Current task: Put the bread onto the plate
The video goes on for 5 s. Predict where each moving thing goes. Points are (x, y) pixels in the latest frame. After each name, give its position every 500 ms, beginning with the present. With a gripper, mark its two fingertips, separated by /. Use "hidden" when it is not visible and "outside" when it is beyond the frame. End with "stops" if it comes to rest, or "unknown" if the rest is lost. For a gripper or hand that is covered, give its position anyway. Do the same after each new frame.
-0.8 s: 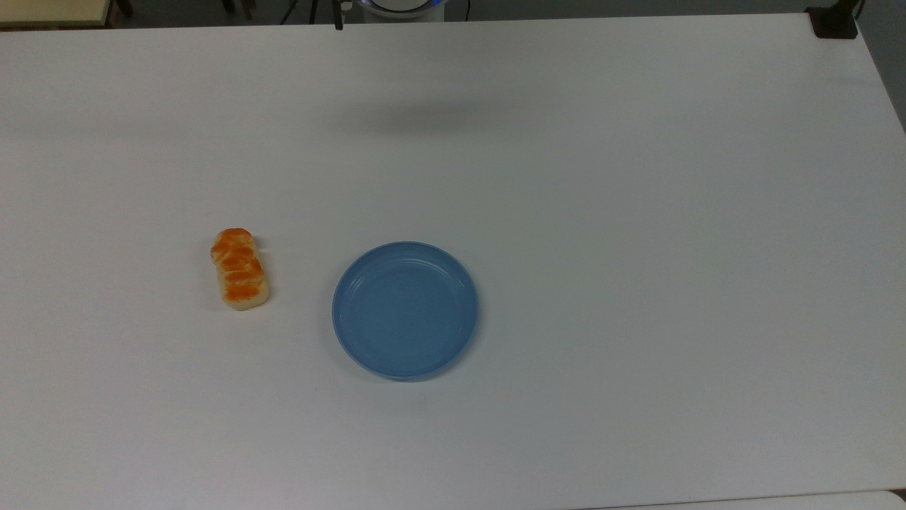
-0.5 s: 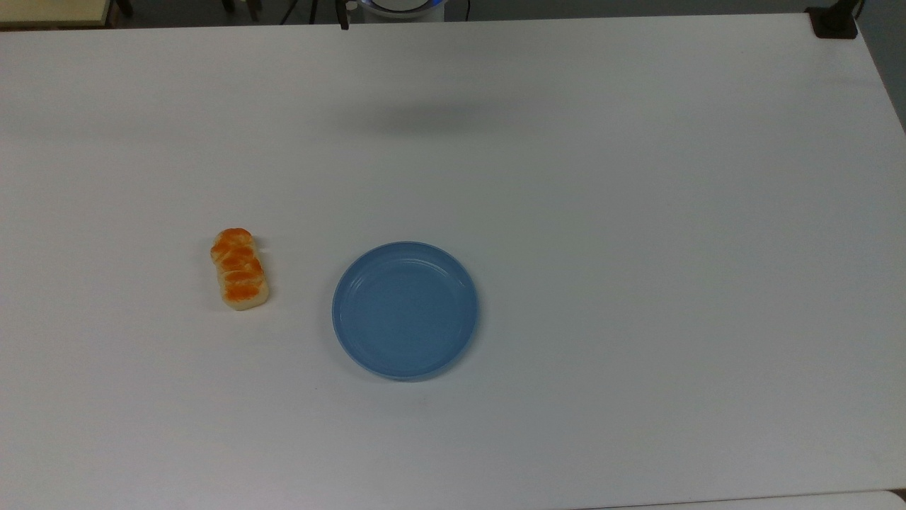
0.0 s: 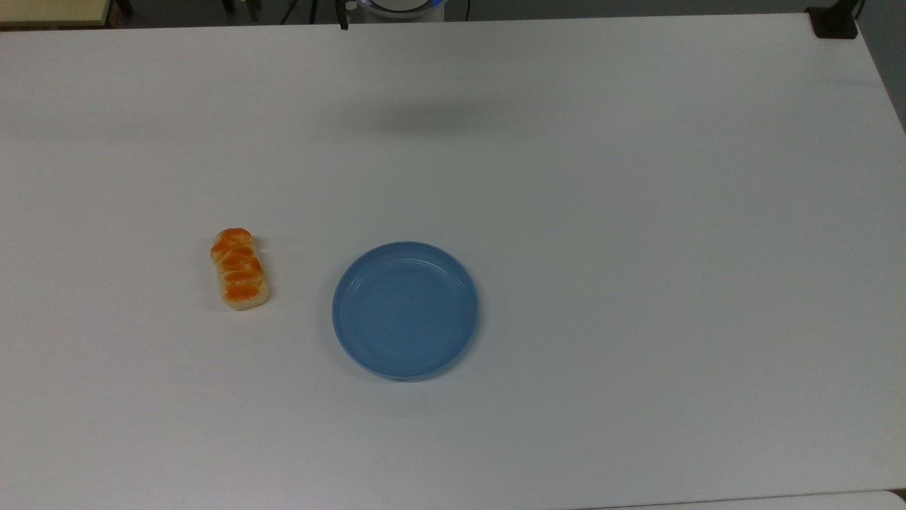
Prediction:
golden bread roll: (241, 269) (241, 269) (241, 269) (241, 269) (241, 269) (241, 269) (241, 269) (238, 276) (308, 261) (366, 270) (389, 280)
blue plate: (405, 310) (405, 310) (405, 310) (405, 310) (405, 310) (405, 310) (405, 310) (405, 310) (405, 310) (410, 314) (429, 321)
gripper: (262, 19)/(342, 26) (259, 18)/(339, 26) (243, 19)/(322, 32) (245, 22)/(324, 36) (247, 156)/(320, 170) (215, 238)/(281, 248) (220, 258)/(283, 267) (225, 270)/(255, 274) (299, 252)/(310, 255) (366, 267)/(373, 270) (392, 273)/(407, 281)

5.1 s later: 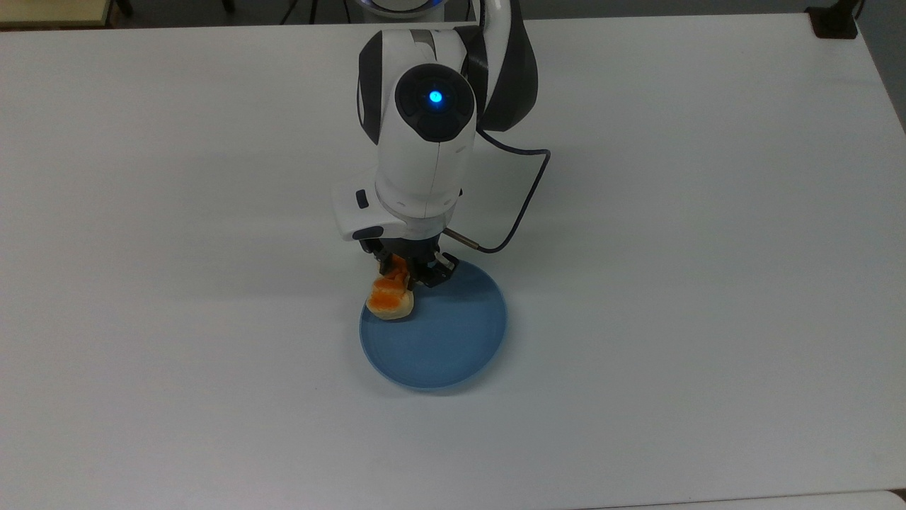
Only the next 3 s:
gripper: (388, 270)/(412, 284) (374, 256)/(427, 292) (370, 251)/(424, 287) (327, 173)/(386, 211) (281, 86)/(356, 108) outside/(304, 11) (225, 3)/(306, 16)

